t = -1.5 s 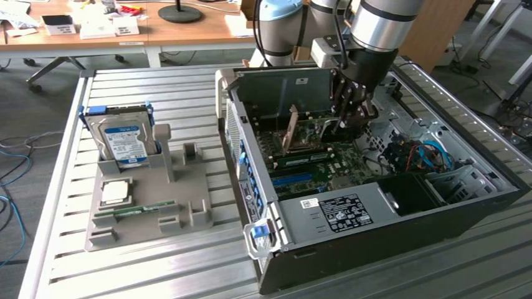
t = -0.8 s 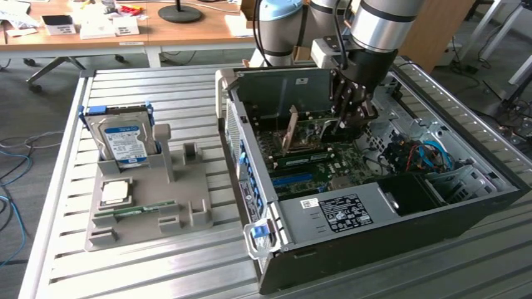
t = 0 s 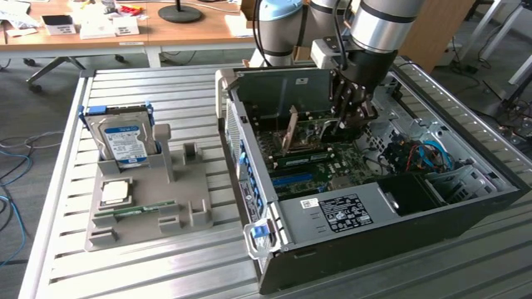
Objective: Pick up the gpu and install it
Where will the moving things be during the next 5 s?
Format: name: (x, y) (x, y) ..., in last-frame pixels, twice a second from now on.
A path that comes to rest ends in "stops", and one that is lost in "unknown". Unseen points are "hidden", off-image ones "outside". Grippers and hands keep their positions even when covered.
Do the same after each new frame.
graphics card with metal bracket: (322, 132) (321, 134) (320, 136) (319, 138) (319, 139) stops

